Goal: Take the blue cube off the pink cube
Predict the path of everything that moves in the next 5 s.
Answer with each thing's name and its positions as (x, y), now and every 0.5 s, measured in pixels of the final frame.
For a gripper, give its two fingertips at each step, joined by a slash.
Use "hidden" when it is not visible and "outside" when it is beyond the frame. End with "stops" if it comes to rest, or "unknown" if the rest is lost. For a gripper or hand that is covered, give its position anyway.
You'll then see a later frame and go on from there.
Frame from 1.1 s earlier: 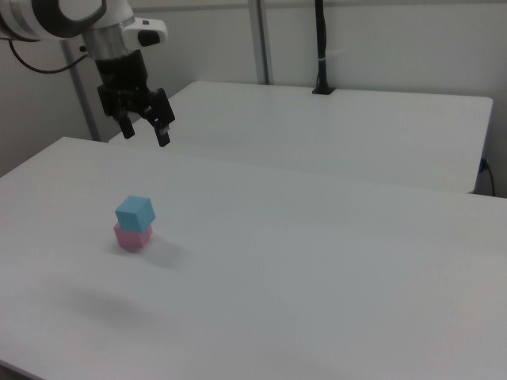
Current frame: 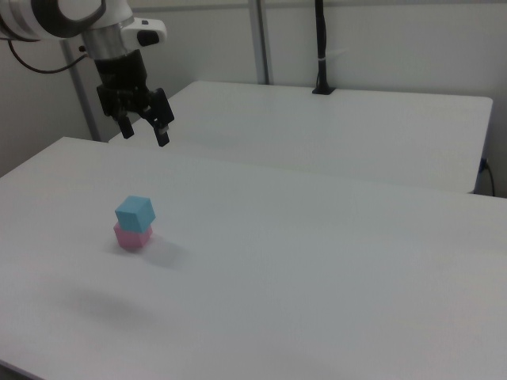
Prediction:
blue cube: (135, 214) (135, 214) (135, 214) (135, 214) (135, 214) (135, 214) (137, 213) (162, 205) (186, 197) (211, 211) (230, 233)
black robot gripper: (128, 136)/(164, 144) (130, 141)/(166, 148) (119, 159)/(160, 163) (117, 173)/(155, 178) (117, 187)/(150, 194) (116, 198)/(147, 204) (117, 206)/(146, 212) (143, 197)/(171, 205) (170, 189)/(196, 199) (196, 202)/(222, 214) (215, 224)/(242, 236)

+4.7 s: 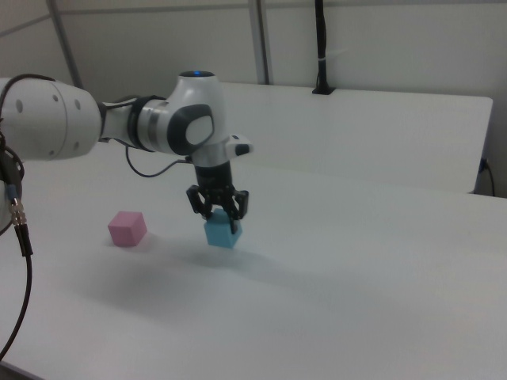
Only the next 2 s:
blue cube: (223, 229) (236, 237) (247, 244) stops
black robot gripper: (208, 219)/(234, 232) (221, 228)/(248, 240) (232, 233)/(261, 244) (220, 191)/(250, 202) (209, 155)/(242, 166)

